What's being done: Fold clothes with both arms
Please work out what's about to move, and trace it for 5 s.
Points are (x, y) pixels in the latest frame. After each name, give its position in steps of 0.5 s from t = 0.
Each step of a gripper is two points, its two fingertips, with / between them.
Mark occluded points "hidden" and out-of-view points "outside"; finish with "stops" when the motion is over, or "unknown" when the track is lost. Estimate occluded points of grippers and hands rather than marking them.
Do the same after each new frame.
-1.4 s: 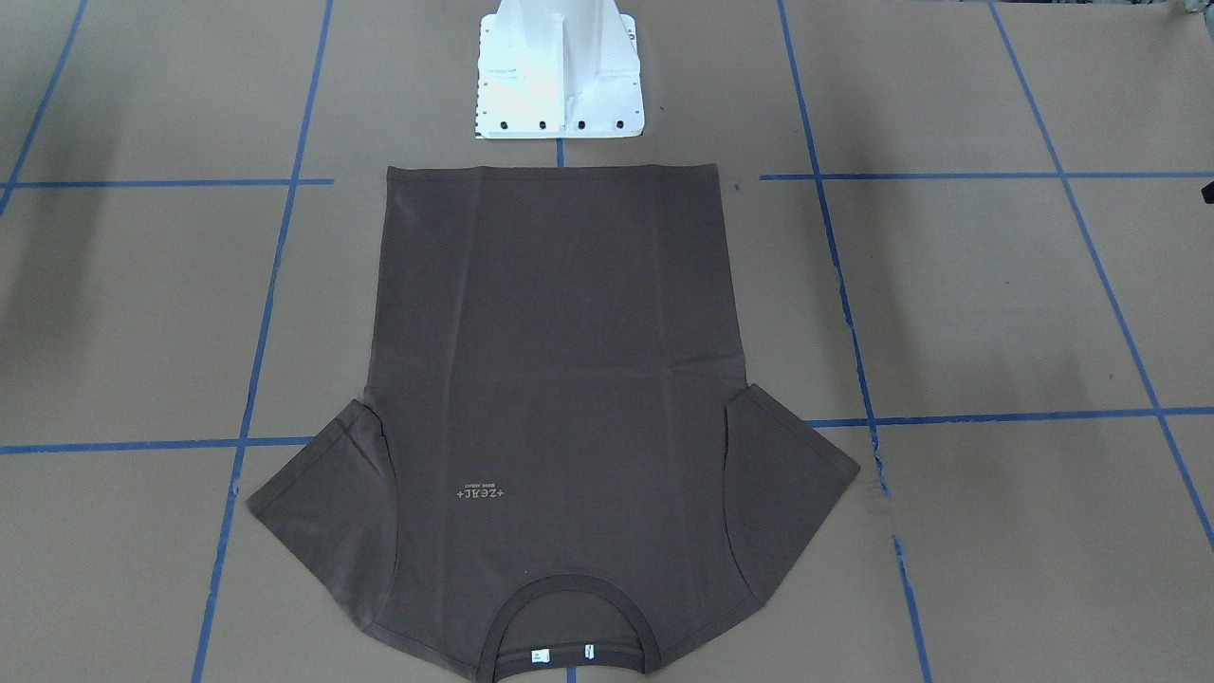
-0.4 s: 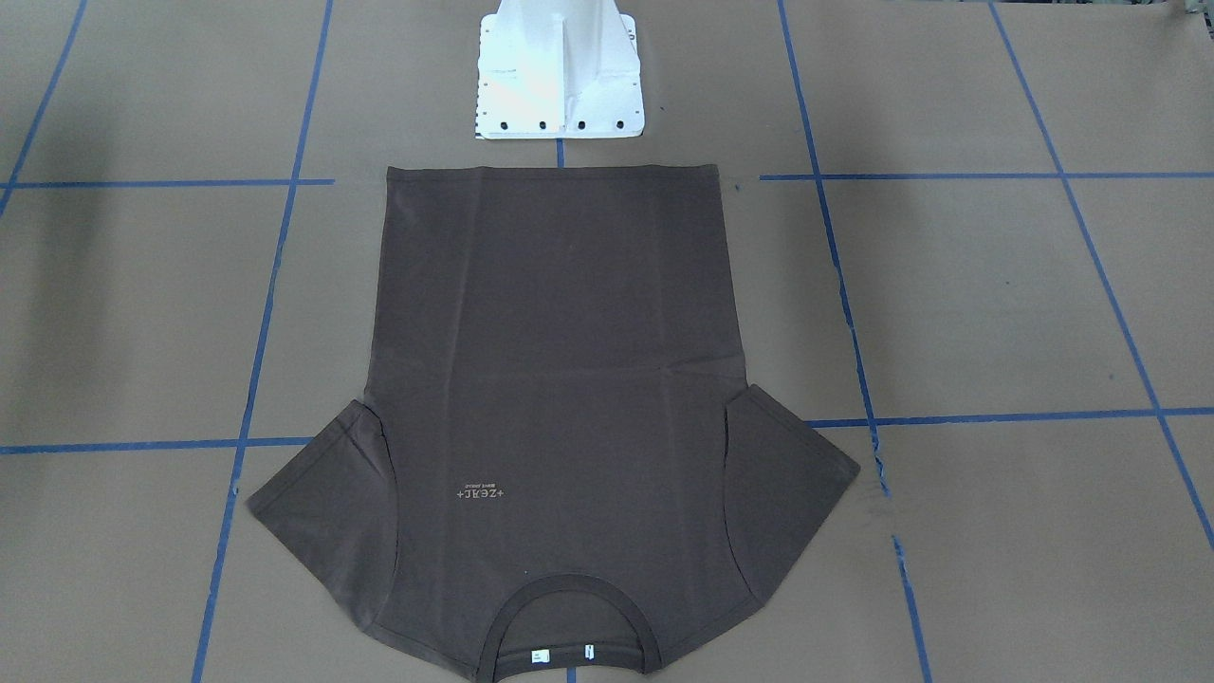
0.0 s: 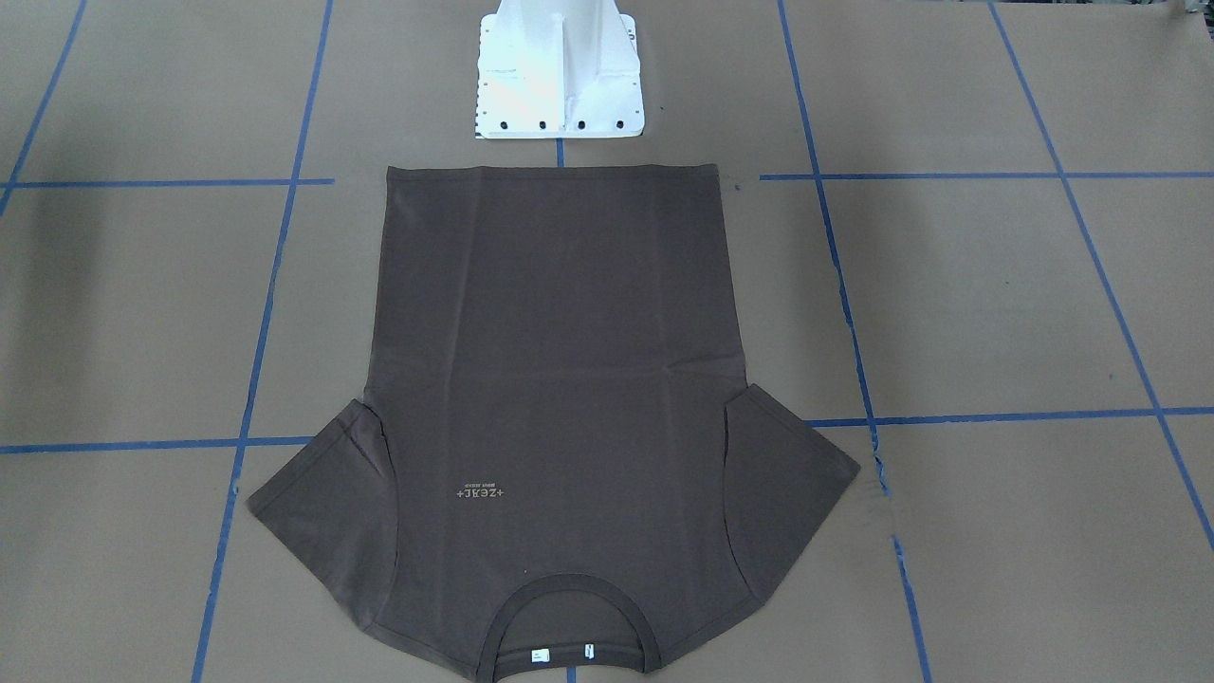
robot's right gripper: outside outside (159, 507)/(82, 507) (263, 522)/(202, 517) (280, 519)/(225, 515) (281, 516)/(232, 512) (281, 517)/(232, 512) (282, 514)/(234, 509) (277, 514)/(248, 511) (294, 515)/(293, 515) (382, 511)/(381, 511)

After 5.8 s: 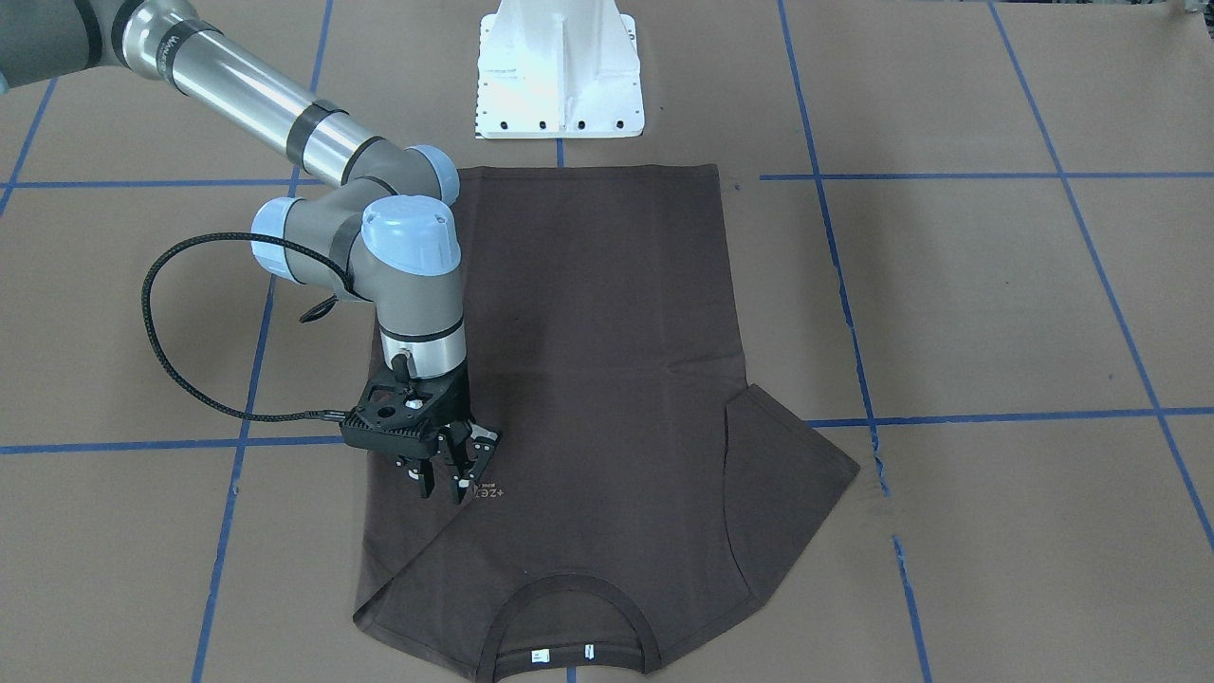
robot's left gripper: outside outside (1143, 357)/(1060, 310) (994, 438)/(918, 413) (939, 484)/(884, 478) (901, 486)/(860, 484) (872, 476)/(835, 474) (859, 474)/(833, 472) (835, 473)/(834, 473) (753, 454)/(751, 454) (693, 448)/(691, 448)
robot's right gripper: (457, 500)/(428, 495) (399, 491)/(314, 487) (141, 430)/(42, 446) outside outside stops

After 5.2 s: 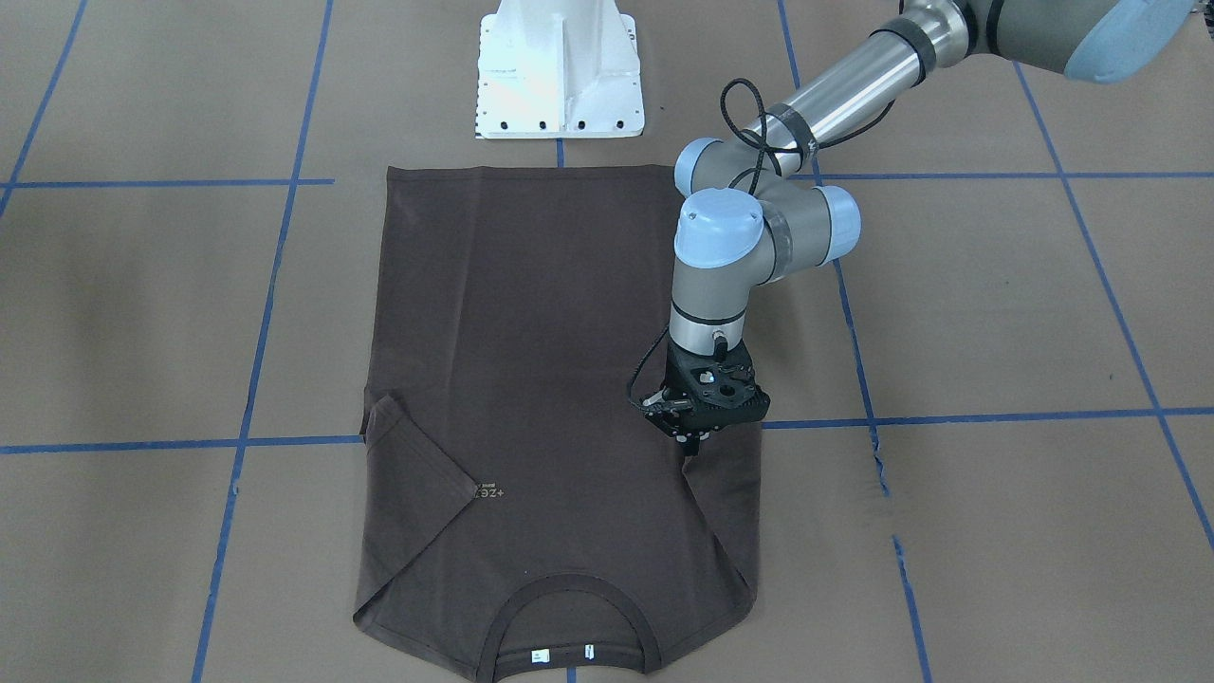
robot's left gripper: (690, 451)/(688, 451) (692, 461)/(690, 461) (713, 436)/(658, 433) (743, 352)/(672, 334) (735, 269)/(670, 250) (734, 205)/(684, 196) (722, 181)/(695, 179) (721, 172)/(697, 171) (720, 172)/(698, 171) (713, 172)/(700, 172) (706, 171)/(705, 171)
robot's right gripper: outside outside outside (145, 291)/(62, 302) (357, 216)/(289, 216) (385, 172)/(327, 172) (383, 165)/(326, 166) (383, 165)/(326, 166) (383, 165)/(325, 166) (383, 165)/(325, 166) (390, 163)/(335, 163)

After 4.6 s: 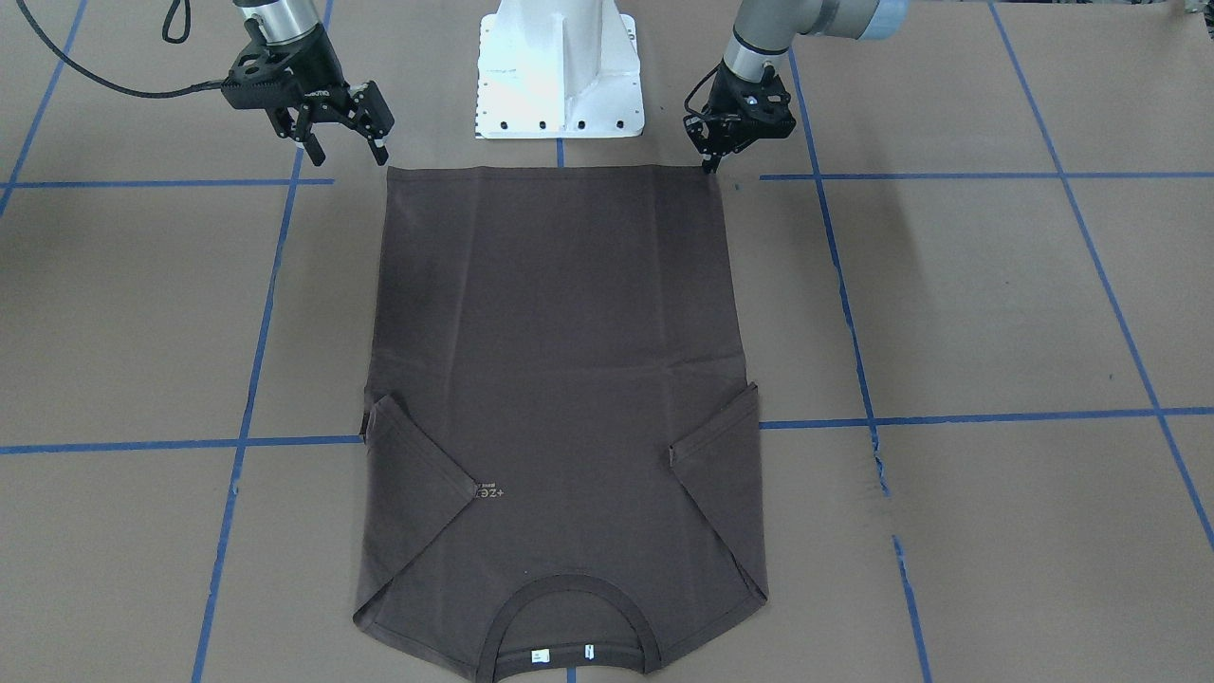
dark brown T-shirt: (560, 419) (560, 419) (560, 419) (560, 419) (560, 419) (560, 419) (560, 419) (556, 405) (543, 352) (531, 299) (527, 319)
robot's left gripper: (710, 172)/(704, 172) (704, 170)/(703, 170) (693, 168)/(692, 168) (690, 170)/(689, 170) (691, 174)/(690, 174) (692, 176)/(691, 176) (692, 176)/(691, 176) (687, 163)/(686, 163) (671, 30)/(670, 30) (685, 53)/(684, 53) (712, 193)/(711, 193)
robot's right gripper: (383, 165)/(325, 166) (396, 161)/(344, 161) (396, 162)/(354, 157) (414, 167)/(377, 163) (422, 176)/(388, 172) (415, 181)/(384, 177) (402, 182)/(396, 181) (395, 157)/(394, 157) (374, 46)/(372, 45) (366, 51)/(365, 50) (311, 186)/(309, 185)

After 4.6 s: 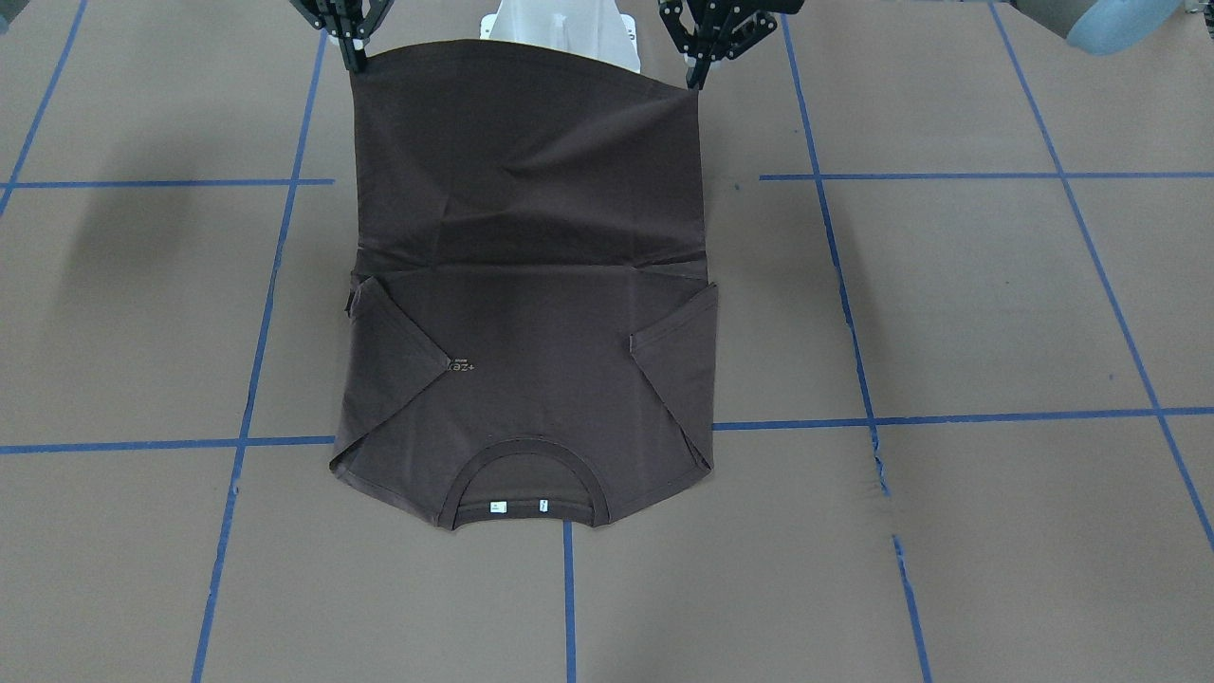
dark brown T-shirt: (527, 285) (527, 332) (527, 379) (527, 391) stops
robot's left gripper: (695, 91)/(694, 91) (713, 226)/(711, 226) (731, 346)/(730, 346) (730, 433)/(729, 433) (716, 457)/(715, 457) (741, 448)/(716, 446) (777, 373)/(709, 360) (725, 305)/(705, 303) (718, 290)/(699, 288) (711, 283)/(693, 281) (702, 280)/(700, 280)
robot's right gripper: (358, 76)/(357, 75) (296, 225)/(293, 224) (299, 367)/(298, 367) (316, 439)/(314, 439) (314, 456)/(312, 455) (323, 463)/(298, 455) (342, 452)/(270, 440) stops

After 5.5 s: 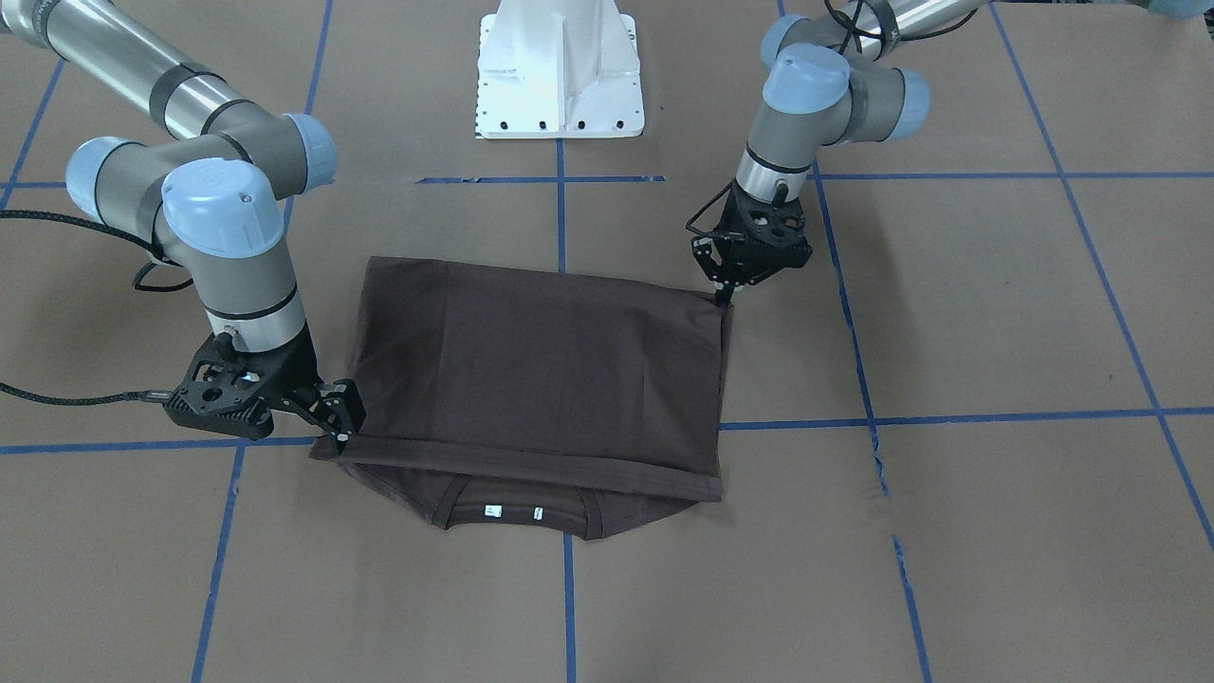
dark brown T-shirt: (533, 397) (575, 426) (617, 455) (651, 478) (651, 478) (651, 478) (651, 478) (651, 478) (648, 476) (632, 463) (618, 452)
robot's left gripper: (724, 305)/(723, 305) (834, 429)/(833, 429) (848, 570)/(847, 570) (877, 581)/(844, 576) (884, 537)/(807, 519) (872, 530)/(795, 512) (870, 529)/(794, 510) (867, 527)/(791, 508) (866, 526)/(790, 508) (862, 524)/(786, 507) (853, 521)/(778, 503)
robot's right gripper: (338, 449)/(263, 436) (339, 449)/(263, 435) (346, 442)/(270, 429) (371, 433)/(299, 420) (456, 444)/(403, 428) (505, 438)/(474, 428) (503, 428)/(477, 421) (496, 423)/(471, 416) (487, 418)/(481, 416) (483, 412)/(482, 412) (478, 336)/(476, 336)

